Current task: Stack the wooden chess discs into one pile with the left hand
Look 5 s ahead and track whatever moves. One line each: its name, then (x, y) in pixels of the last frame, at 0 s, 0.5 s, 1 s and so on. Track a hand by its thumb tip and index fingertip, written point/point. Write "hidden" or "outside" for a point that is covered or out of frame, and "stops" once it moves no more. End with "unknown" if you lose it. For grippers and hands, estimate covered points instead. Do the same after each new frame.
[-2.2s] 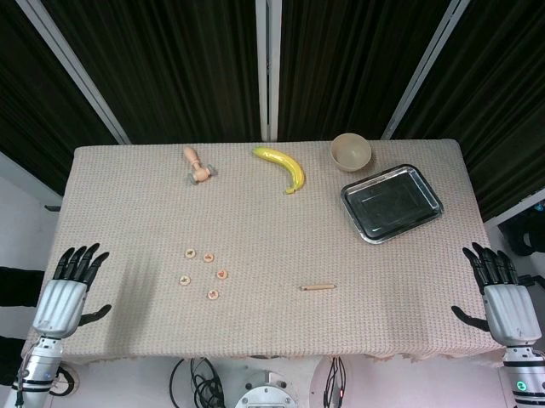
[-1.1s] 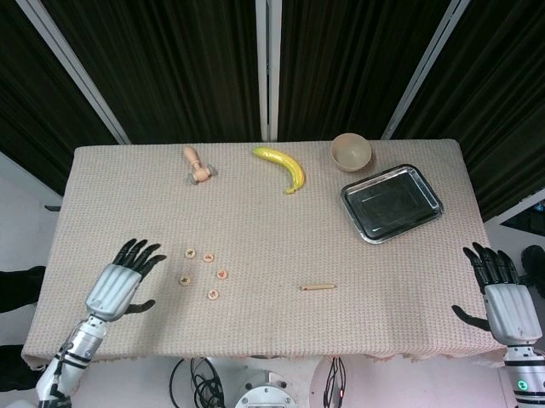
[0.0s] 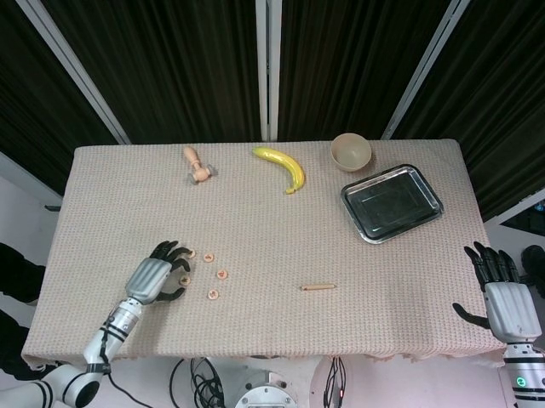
wooden chess disc with dark character: (185, 280) (185, 280) (187, 277) (195, 261) (194, 253) (191, 252) (190, 252) hidden hidden hidden (190, 252)
wooden chess disc with red character: (209, 257) (209, 257) (209, 257) (209, 257) (209, 257) (209, 257) (209, 257) (209, 257) (209, 257) (206, 255) (193, 248)
left robot hand: (184, 289)/(188, 270) (185, 287)/(187, 274) (187, 284)/(189, 271) (194, 267)/(197, 254) (193, 259)/(195, 247) (190, 258)/(193, 245) (194, 260)/(199, 243) (204, 264)/(210, 246) (209, 265)/(214, 250) (205, 262)/(209, 250) (193, 255)/(196, 242)

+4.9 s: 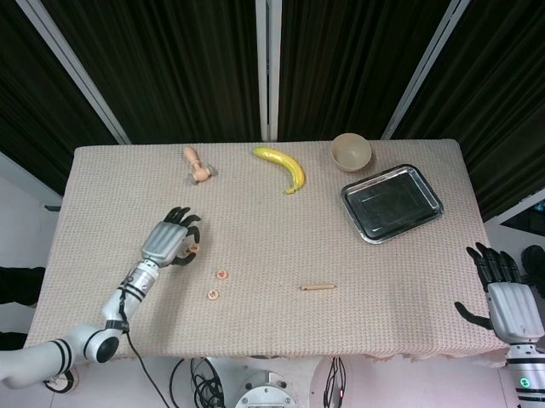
wooden chess disc with red character: (222, 274) (222, 274) (222, 274) (222, 274) (222, 274) (222, 274) (222, 274) (221, 271) (215, 263) (193, 245) (189, 248)
left robot hand: (194, 254)/(198, 241) (191, 257)/(193, 244) (189, 257)/(192, 243) (194, 260)/(201, 240) (211, 273)/(221, 254) (221, 280)/(229, 264) (221, 280)/(227, 267) (220, 278)/(225, 265) (214, 270)/(218, 256) (193, 252)/(196, 239) (189, 255)/(191, 242)

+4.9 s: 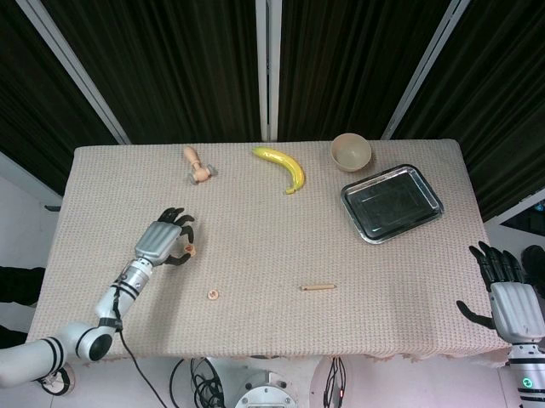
wooden chess disc with dark character: (213, 294) (213, 294) (213, 294) (213, 294) (213, 294) (213, 295) (213, 297) (211, 290) (207, 273) (196, 254) (188, 247)
left robot hand: (189, 255)/(192, 241) (189, 255)/(191, 242) (186, 254)/(189, 241) (200, 275)/(209, 257) (208, 306)/(219, 288) (208, 304)/(217, 289) (211, 304)/(217, 291) (210, 297)/(215, 284) (207, 280)/(211, 266) (196, 261)/(199, 248) (188, 253)/(190, 241)

